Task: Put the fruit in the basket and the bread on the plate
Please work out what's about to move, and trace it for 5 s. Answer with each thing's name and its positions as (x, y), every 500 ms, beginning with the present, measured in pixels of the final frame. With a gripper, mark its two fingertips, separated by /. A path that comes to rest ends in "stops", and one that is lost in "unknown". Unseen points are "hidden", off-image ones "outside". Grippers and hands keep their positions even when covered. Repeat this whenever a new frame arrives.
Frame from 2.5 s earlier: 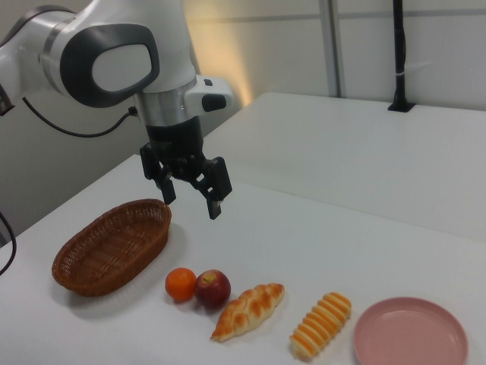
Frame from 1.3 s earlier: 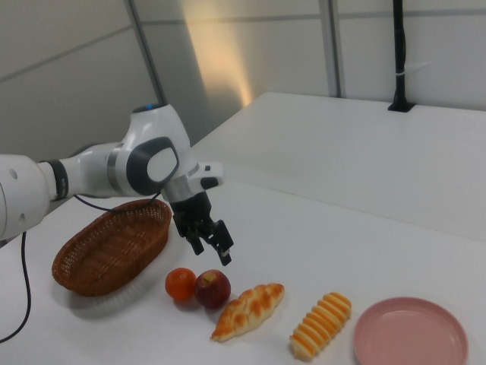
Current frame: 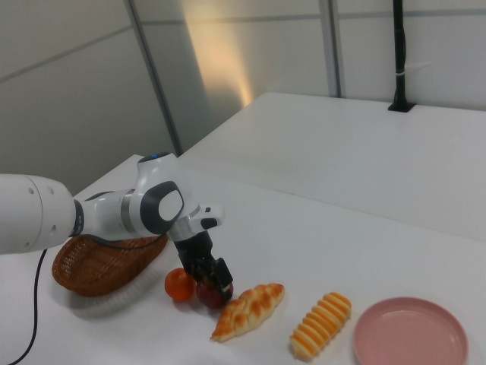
red apple: (214, 290) (170, 277) (127, 264) (83, 252) (94, 245) (105, 238) (114, 232) (114, 232) (114, 232) (114, 232) hidden
gripper: (228, 298)/(207, 289) (211, 247)/(190, 238) (136, 238)/(116, 231) (96, 256)/(77, 253) (97, 261)/(78, 258) (127, 251)/(110, 245) (200, 244)/(176, 238) (262, 269)/(236, 256) (254, 287)/(242, 265) (250, 302)/(236, 280) (266, 316)/(247, 297)

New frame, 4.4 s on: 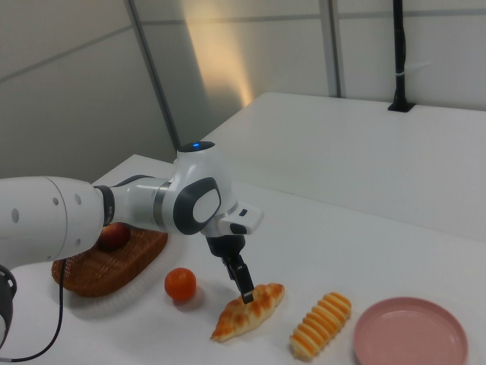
braided pointed bread: (248, 311) (248, 311) (248, 311) (288, 314) (329, 317) (369, 319) (391, 346) (404, 361) stops
gripper: (250, 301)/(237, 279) (264, 311)/(246, 291) (266, 321)/(248, 304) (271, 316)/(263, 306) (311, 272)/(307, 267) (379, 314)/(373, 306) (408, 361)/(403, 353) outside/(410, 347) (406, 352)/(373, 319) (283, 274)/(257, 260) (217, 264)/(195, 254)

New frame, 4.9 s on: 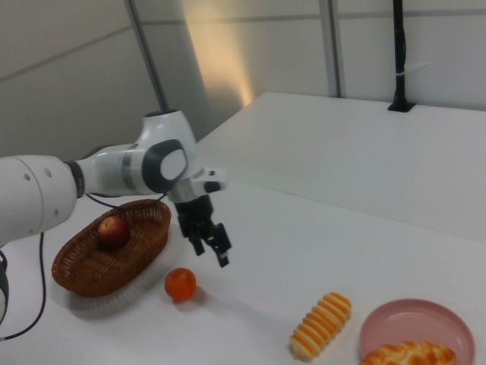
orange: (181, 284) (181, 284) (181, 284) (184, 289) (174, 281) (153, 264) (133, 247) (100, 256) (98, 258) (107, 256) (115, 254)
gripper: (226, 265)/(204, 255) (187, 268)/(166, 261) (183, 280)/(163, 272) (210, 292)/(189, 284) (199, 298)/(178, 291) (196, 297)/(180, 290) (163, 257)/(146, 250) (110, 264)/(94, 258) (105, 261)/(87, 255) (151, 247)/(136, 238) (265, 260)/(240, 247)

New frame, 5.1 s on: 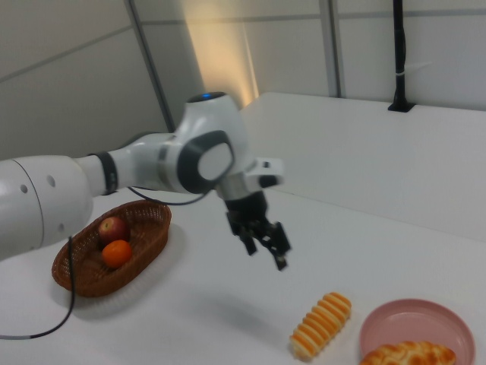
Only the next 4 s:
striped bread roll: (321, 325) (321, 325) (333, 317) (347, 306) (362, 295) (390, 313) (417, 331) (414, 330) (411, 330)
gripper: (282, 267)/(254, 254) (328, 310)/(299, 290) (335, 328)/(307, 305) (342, 340)/(318, 322) (366, 303)/(358, 294) (410, 327)/(402, 317) (426, 346)/(410, 321) (435, 350)/(406, 311) (350, 302)/(319, 275)

